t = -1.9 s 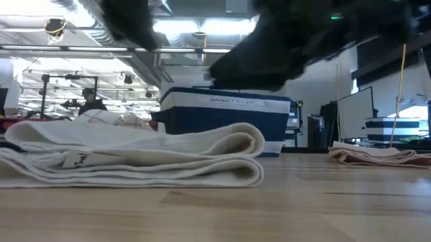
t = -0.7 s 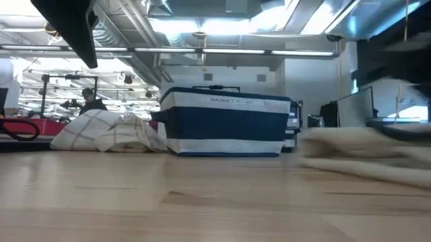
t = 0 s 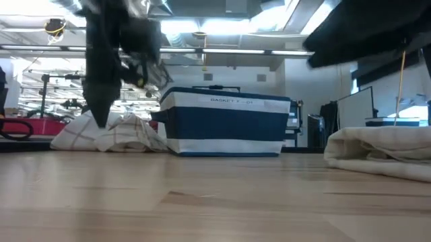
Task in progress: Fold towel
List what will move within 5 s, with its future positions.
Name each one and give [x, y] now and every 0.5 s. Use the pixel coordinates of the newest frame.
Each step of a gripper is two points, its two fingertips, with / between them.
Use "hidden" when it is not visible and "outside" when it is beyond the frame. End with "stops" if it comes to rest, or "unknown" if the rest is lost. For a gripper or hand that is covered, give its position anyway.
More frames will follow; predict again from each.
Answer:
white towel with red checks: [109, 133] [109, 133] [101, 132] [77, 128] [79, 122] [54, 91] [101, 111] [105, 111] [108, 111] [108, 111] [118, 104]
blue and white striped basket: [226, 122] [225, 122] [222, 121] [210, 118] [201, 120] [193, 123] stops
robot's left gripper: [103, 123]/[103, 129] [122, 135]/[125, 142] [111, 147]/[111, 148] [91, 97]/[91, 97] [93, 90]/[93, 90] outside outside [122, 0]/outside [115, 5]/[115, 4] [116, 4]/[115, 3] outside
robot's right gripper: [304, 52]/[308, 66] [306, 114]/[309, 115] [304, 111]/[308, 113] [290, 112]/[296, 115] [201, 101]/[212, 100] [210, 118]/[221, 115] [255, 59]/[253, 66] [209, 40]/[217, 52] [207, 78]/[207, 89] [198, 102]/[190, 98] [221, 39]/[221, 39]

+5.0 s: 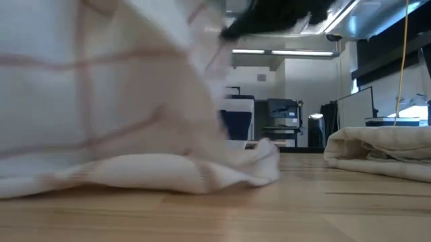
white towel with red checks: [118, 104] [174, 111] [230, 118] [249, 129] [246, 133] [246, 133] [243, 131] [200, 114] [167, 108] [167, 122] [172, 131]
robot's left gripper: outside outside outside [96, 50]/[94, 43] [24, 136]/[29, 119] outside [6, 164]/[6, 163] outside outside outside outside
robot's right gripper: [221, 39]/[221, 39] outside outside [312, 41]/[312, 41] [314, 71]/[314, 71] [307, 67]/[306, 67] [310, 66]/[310, 66] [286, 50]/[286, 50] [256, 15]/[256, 16] [284, 62]/[278, 67] outside

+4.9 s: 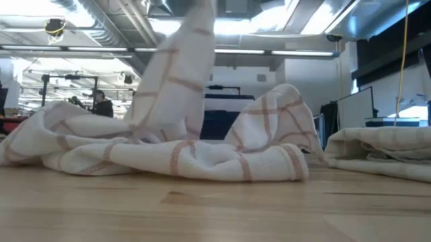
white towel with red checks: [172, 131] [174, 131] [175, 131] [199, 126] [230, 131] [232, 137] [232, 137] [231, 137] [230, 133] [231, 113] [232, 93]
robot's left gripper: outside outside outside [122, 3]/outside [155, 83]/[136, 76] [137, 159]/[122, 166] [122, 153]/[107, 161] [126, 151]/[116, 156] [128, 144]/[127, 145] outside outside
robot's right gripper: outside outside outside [278, 17]/[278, 17] [316, 61]/[316, 61] [316, 82]/[316, 82] [314, 81]/[314, 81] [314, 80]/[314, 80] [314, 80]/[314, 80] [294, 21]/[294, 21] outside

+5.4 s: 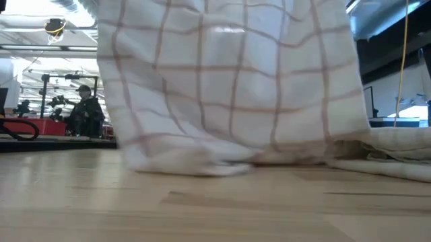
white towel with red checks: [232, 77] [215, 76] [199, 74] [190, 79] [174, 84] [171, 86] [168, 87] [185, 77] [172, 81] [203, 109] [183, 125]

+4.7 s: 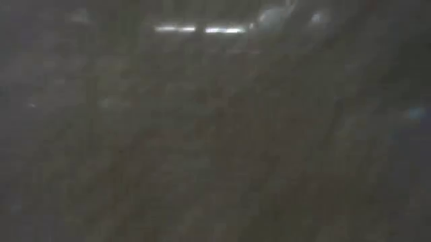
white towel with red checks: [215, 121] [162, 128] [144, 110] [142, 111] [144, 117] [145, 122] [145, 127] [146, 127] [154, 133] [160, 140] [164, 151]
robot's right gripper: outside outside [252, 4]/[252, 4] [239, 31]/[239, 31] [255, 24]/[255, 24] [283, 50]/[283, 50] [285, 52]/[285, 52] [282, 48]/[281, 49] [282, 49]/[281, 49] [293, 83]/[292, 83] [298, 116]/[297, 116]

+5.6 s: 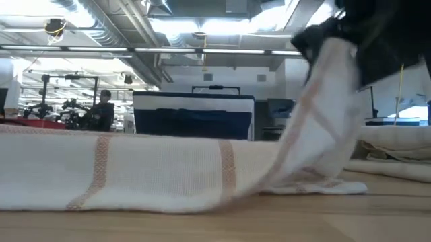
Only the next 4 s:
white towel with red checks: [168, 165] [184, 182] [195, 187] [195, 187] [195, 186] [194, 185] [193, 184] [193, 184] [195, 187]
robot's right gripper: [345, 90]/[307, 97] [259, 164]/[249, 156] [411, 204]/[347, 186] [339, 154]/[315, 147] [322, 175]/[312, 171] [314, 182]/[304, 176] [316, 184]/[305, 177] stops

